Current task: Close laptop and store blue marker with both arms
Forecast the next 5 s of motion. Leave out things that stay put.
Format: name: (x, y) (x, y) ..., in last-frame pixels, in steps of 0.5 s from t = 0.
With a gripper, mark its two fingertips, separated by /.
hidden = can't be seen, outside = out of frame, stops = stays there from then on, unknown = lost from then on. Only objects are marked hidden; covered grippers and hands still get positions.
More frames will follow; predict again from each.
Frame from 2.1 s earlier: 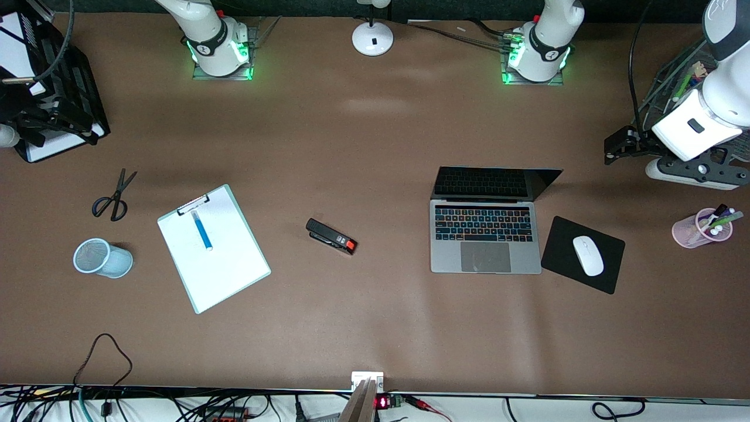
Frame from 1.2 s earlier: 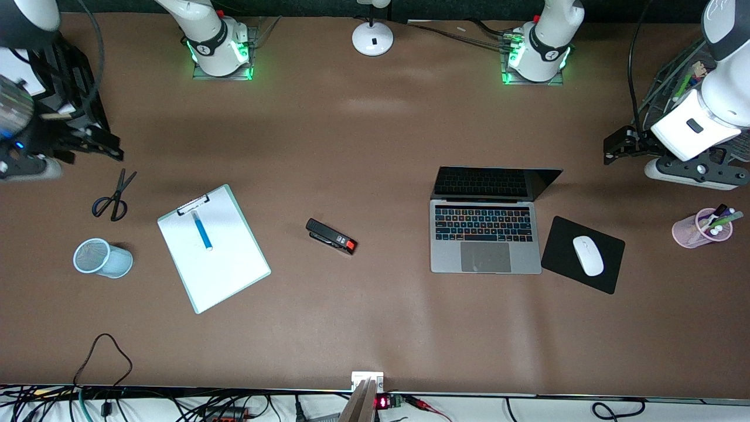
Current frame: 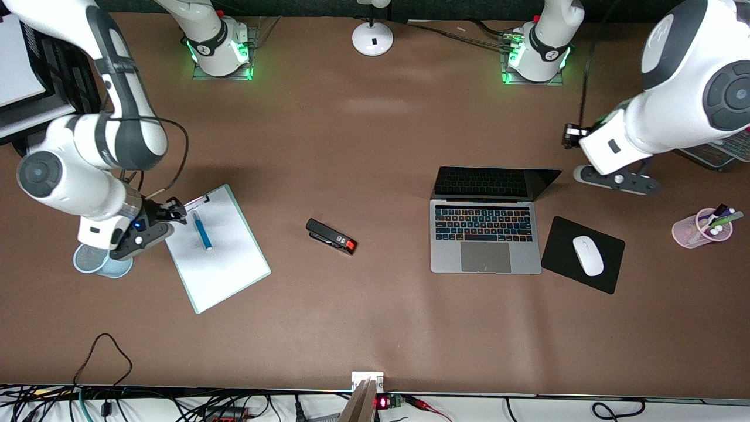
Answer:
silver laptop: (489, 220) (489, 220) (489, 220) (488, 223) (485, 235) stops
blue marker: (202, 230) hidden hidden hidden hidden hidden hidden hidden hidden (79, 256) (81, 253)
robot's left gripper: (566, 144)/(588, 149) (529, 126)/(530, 126) (486, 114)/(487, 114) (498, 153)/(498, 153) (508, 200)/(508, 200) (497, 232)/(497, 233) (483, 250)/(484, 250) (476, 255)/(476, 255) (477, 258)/(478, 258) (500, 255)/(500, 255) (534, 220)/(552, 224)
robot's right gripper: (160, 233)/(183, 221) (181, 244)/(198, 232) (196, 245)/(210, 235) (201, 246)/(211, 239) (202, 247)/(210, 242) (204, 247)/(209, 243) (201, 251)/(206, 248) (167, 258)/(173, 254) (124, 253)/(129, 248) (86, 259)/(91, 252) (84, 259)/(89, 252)

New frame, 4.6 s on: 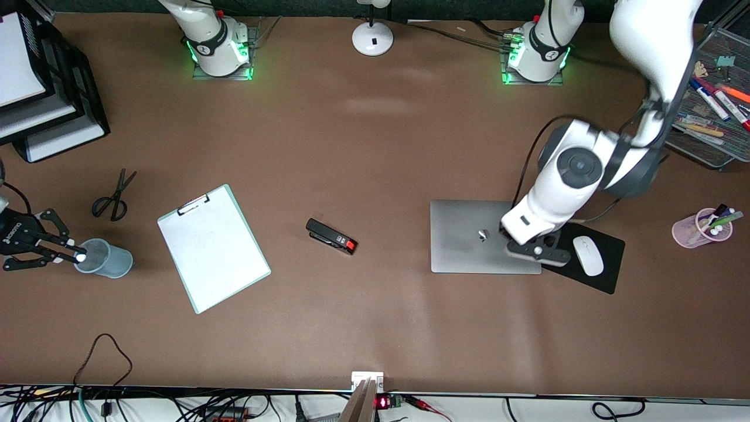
blue marker: (79, 256) (82, 252) (86, 250) (90, 256) (95, 261) stops
robot's left gripper: (514, 244)/(515, 244) (540, 208)/(566, 213) (574, 171)/(621, 178) (607, 177)/(654, 182) (599, 161)/(646, 166) (598, 157)/(644, 163) stops
robot's right gripper: (83, 260)/(87, 253) (84, 257)/(88, 250) (85, 250)/(89, 243) (85, 248)/(88, 242) (84, 251)/(93, 237) (69, 257)/(86, 222) (72, 259)/(87, 225) (62, 252)/(80, 222) (67, 234)/(91, 211) (69, 189)/(103, 181) (67, 156)/(111, 157)

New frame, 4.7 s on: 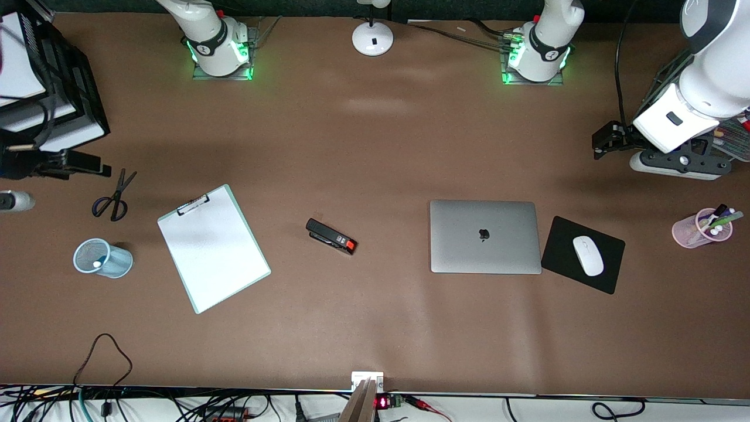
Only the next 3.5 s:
robot's right gripper: (71, 173)/(109, 171) (58, 140)/(103, 141) (70, 121)/(116, 124) (70, 125)/(117, 129) stops

